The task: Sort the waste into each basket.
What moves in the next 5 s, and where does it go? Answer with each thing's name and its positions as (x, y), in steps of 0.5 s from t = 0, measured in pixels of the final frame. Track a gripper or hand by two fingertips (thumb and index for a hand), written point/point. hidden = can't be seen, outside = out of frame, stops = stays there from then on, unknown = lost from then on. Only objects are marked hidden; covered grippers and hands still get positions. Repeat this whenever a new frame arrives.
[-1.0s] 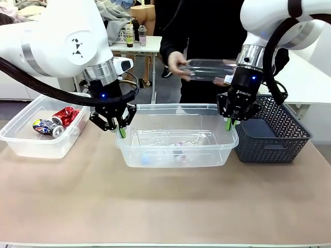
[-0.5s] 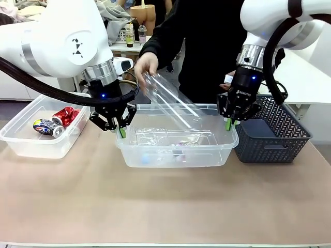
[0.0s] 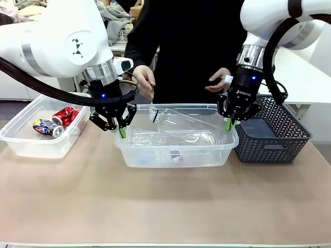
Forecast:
clear plastic bin: (177, 135) (176, 133) (175, 130) (173, 127) (171, 118) (171, 118) (171, 118) (170, 117) stops
large clear plastic bottle: (187, 127) (186, 124) (185, 121) (184, 118) (180, 112) stops
small bottle with blue cap: (173, 156) (172, 153) (171, 150) (170, 145) (167, 134) stops
crinkled clear plastic bottle: (164, 141) (163, 138) (162, 135) (160, 131) (158, 119) (158, 119) (158, 119) (158, 118) stops
hand on the left: (155, 85)/(152, 94) (146, 86)/(142, 96) (137, 88)/(133, 98) (130, 91)/(126, 101) (136, 101)/(131, 110) (136, 101)/(131, 110) (136, 101)/(131, 110) (136, 97)/(132, 107) stops
hand on the right: (209, 80)/(205, 88) (209, 82)/(206, 92) (209, 85)/(207, 97) (208, 88)/(206, 102) (203, 96)/(201, 108) (203, 96)/(201, 108) (203, 96)/(201, 108) (202, 95)/(200, 107) stops
robot's left gripper: (124, 137)/(122, 137) (124, 137)/(122, 137) (124, 137)/(122, 137) (123, 126)/(122, 126) (127, 118)/(125, 118) (126, 118)/(124, 119) (131, 117)/(118, 119) (136, 107)/(114, 112) (133, 85)/(110, 96) stops
robot's right gripper: (229, 131)/(226, 131) (229, 131)/(226, 131) (229, 131)/(226, 131) (218, 119)/(216, 118) (214, 115)/(212, 114) (214, 115)/(212, 114) (220, 116)/(207, 112) (222, 105)/(202, 96) (223, 97)/(204, 85) stops

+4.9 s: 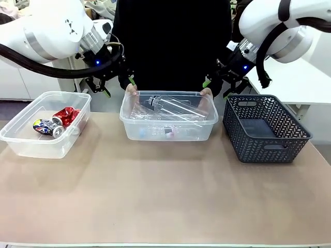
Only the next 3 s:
clear plastic bin: (169, 116) (170, 116) (164, 109) (149, 103) (133, 98) (111, 126) (106, 127)
large clear plastic bottle: (178, 110) (179, 110) (174, 103) (154, 101) (134, 100) (118, 130) (115, 132)
small bottle with blue cap: (166, 131) (167, 132) (162, 123) (139, 113) (115, 102) (100, 128) (96, 130)
crinkled clear plastic bottle: (157, 116) (158, 117) (154, 109) (141, 101) (129, 93) (119, 115) (115, 117)
hand on the left: (136, 94)/(132, 105) (136, 95)/(134, 105) (132, 88)/(129, 99) (131, 78)/(125, 87) (130, 68)/(120, 75) (130, 94)/(122, 97) (124, 92)/(120, 96)
hand on the right: (201, 94)/(199, 106) (202, 94)/(200, 106) (197, 88)/(196, 101) (178, 90)/(177, 108) (160, 93)/(157, 115) (132, 133)/(131, 151) (187, 105)/(185, 110)
robot's left gripper: (133, 84)/(111, 95) (128, 72)/(105, 86) (66, 36)/(59, 70) (75, 38)/(66, 71) stops
robot's right gripper: (223, 98)/(204, 87) (235, 86)/(221, 69) (302, 75)/(313, 37) (295, 76)/(305, 37) stops

